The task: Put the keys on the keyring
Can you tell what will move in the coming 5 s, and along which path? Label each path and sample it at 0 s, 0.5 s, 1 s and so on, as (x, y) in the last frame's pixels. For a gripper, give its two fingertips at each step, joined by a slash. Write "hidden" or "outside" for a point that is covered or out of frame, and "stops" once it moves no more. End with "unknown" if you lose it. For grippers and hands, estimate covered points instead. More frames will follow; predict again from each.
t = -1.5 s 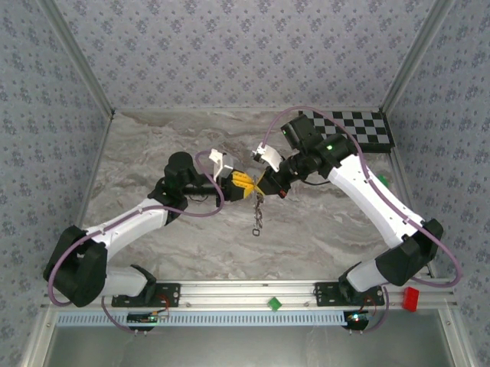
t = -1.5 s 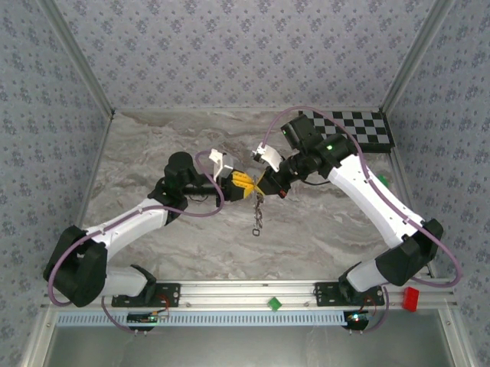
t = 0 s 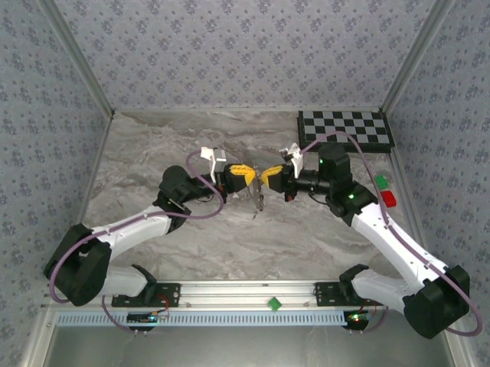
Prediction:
key with black tag: (254, 216) (253, 216) (252, 216) (255, 214) (258, 212) (261, 215) (265, 227) (266, 230) (263, 225) (263, 219) (261, 213)
second key with black tag: (261, 202) (259, 201) (257, 200) (259, 200) (261, 199) (266, 202) (267, 211) (266, 212) (267, 210) (268, 206) (268, 200)
robot's left gripper: (254, 171)/(254, 171) (254, 173)/(254, 173) (253, 166)/(253, 166) (253, 164)/(253, 164) (254, 165)/(254, 165) (253, 164)/(255, 171) (251, 172)/(253, 178) (253, 172)/(254, 179) (256, 178)/(257, 181) (258, 177)/(258, 177) (258, 168)/(258, 168)
robot's right gripper: (262, 176)/(262, 176) (258, 184)/(259, 183) (264, 182)/(268, 176) (260, 172)/(263, 166) (258, 170)/(258, 170) (263, 169)/(263, 169) (260, 176)/(260, 176) (259, 182)/(259, 182) (259, 183)/(259, 183) (264, 180)/(267, 174) (268, 177)/(272, 170)

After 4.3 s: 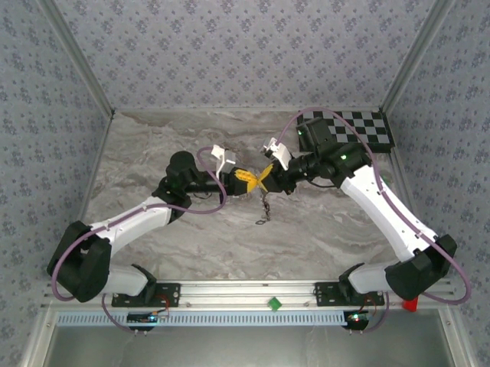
metal keyring plate with rings: (263, 193) (262, 188) (261, 182) (261, 182) (257, 185) (255, 186) (256, 187) (259, 187) (259, 187) (259, 188) (262, 192)
key with black tag: (261, 222) (264, 216) (259, 211) (260, 211) (257, 214) (248, 215) (245, 216) (252, 217) (253, 218) (250, 220) (258, 222)
second key with black tag: (267, 209) (269, 202) (267, 198) (267, 197) (263, 198) (260, 199) (259, 200) (261, 200) (261, 201) (260, 207) (264, 210)
robot's left gripper: (257, 180)/(257, 180) (258, 172)/(258, 172) (258, 166)/(258, 166) (257, 164)/(257, 164) (259, 165)/(259, 165) (259, 166)/(259, 166) (259, 166)/(259, 166) (259, 166)/(259, 166) (259, 166)/(259, 166) (259, 167)/(259, 169) (256, 167)/(258, 175)
robot's right gripper: (259, 183)/(260, 180) (270, 178)/(274, 172) (267, 174)/(270, 166) (268, 171)/(268, 171) (265, 175)/(265, 175) (263, 180)/(263, 180) (263, 185)/(265, 180) (270, 176)/(273, 170) (263, 175)/(264, 171) (264, 173)/(264, 173) (266, 175)/(266, 175)

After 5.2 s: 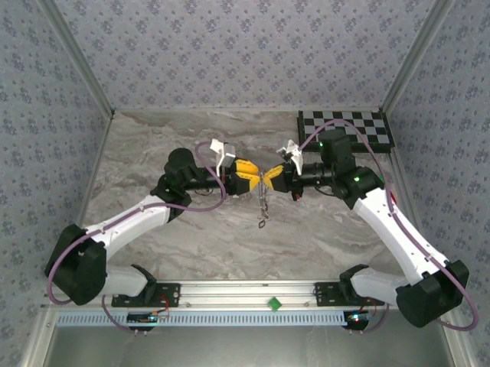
metal keyring plate with rings: (263, 193) (264, 194) (265, 195) (266, 196) (265, 184) (264, 178) (264, 176) (263, 176) (262, 179) stops
key with black tag: (262, 223) (263, 225) (265, 226) (266, 227) (268, 216) (267, 212) (267, 210) (267, 209) (258, 213) (248, 216) (255, 216)
second key with black tag: (266, 211) (267, 212) (268, 213) (269, 213) (269, 200) (270, 197) (270, 195) (269, 192) (264, 198) (259, 205) (263, 204)
robot's left gripper: (258, 169)/(259, 177) (260, 174)/(261, 179) (261, 178)/(261, 181) (261, 185)/(261, 185) (262, 171)/(262, 171) (262, 161)/(262, 161) (262, 160)/(262, 160) (262, 160)/(262, 160) (263, 165)/(263, 165) (266, 167)/(266, 167) (268, 167)/(268, 167)
robot's right gripper: (265, 179)/(265, 179) (264, 180)/(264, 180) (263, 181)/(263, 181) (263, 185)/(263, 185) (274, 180)/(279, 172) (273, 172)/(278, 164) (270, 170)/(271, 167) (270, 171)/(270, 171) (269, 172)/(276, 163) (263, 182)/(269, 170) (264, 182)/(268, 170)

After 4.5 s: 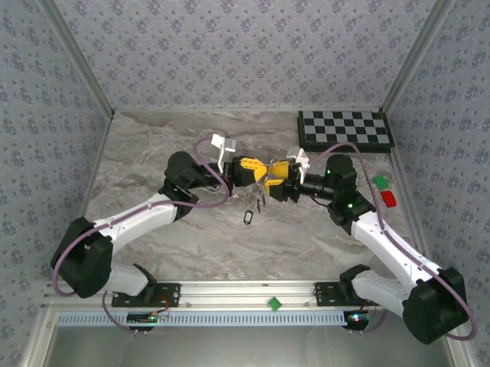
metal keyring plate with rings: (261, 183) (264, 183) (266, 183) (267, 182) (266, 182) (265, 182) (264, 182) (265, 185) (244, 174) (239, 164) (247, 178)
key with black tag: (248, 216) (255, 216) (259, 217) (261, 217) (257, 217) (259, 217) (258, 216) (261, 214) (251, 204) (228, 188) (228, 183)
second key with black tag: (259, 205) (263, 204) (266, 203) (269, 200) (266, 202) (265, 202) (258, 205) (266, 204) (251, 187) (241, 177) (259, 184)
robot's left gripper: (266, 167)/(266, 167) (268, 167)/(268, 167) (267, 166)/(267, 166) (267, 166)/(267, 166) (267, 166)/(267, 166) (267, 167)/(267, 167) (263, 165)/(263, 165) (261, 168)/(262, 171) (223, 151)/(237, 164) (201, 148)/(222, 158) (204, 151)/(225, 159)
robot's right gripper: (263, 182)/(269, 170) (264, 182)/(268, 170) (269, 181)/(274, 171) (277, 177)/(282, 168) (268, 181)/(270, 170) (267, 178)/(267, 177) (271, 179)/(271, 178) (266, 173)/(266, 173) (244, 163)/(245, 163) (239, 158)/(239, 158) (260, 178)/(260, 178)

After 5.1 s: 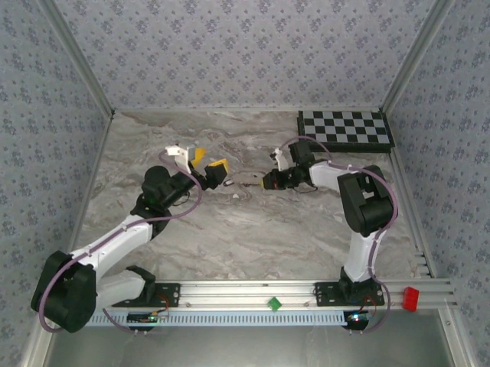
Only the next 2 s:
second key with black tag: (263, 186) (271, 200) stops
robot's left gripper: (205, 150)/(225, 159) (205, 150)/(226, 159) (192, 156)/(216, 158) (140, 170)/(168, 162) (129, 172)/(156, 168)
robot's right gripper: (262, 185)/(263, 185) (269, 200)/(271, 200) (276, 193)/(288, 192) (316, 166)/(344, 168) (327, 176)/(354, 177)

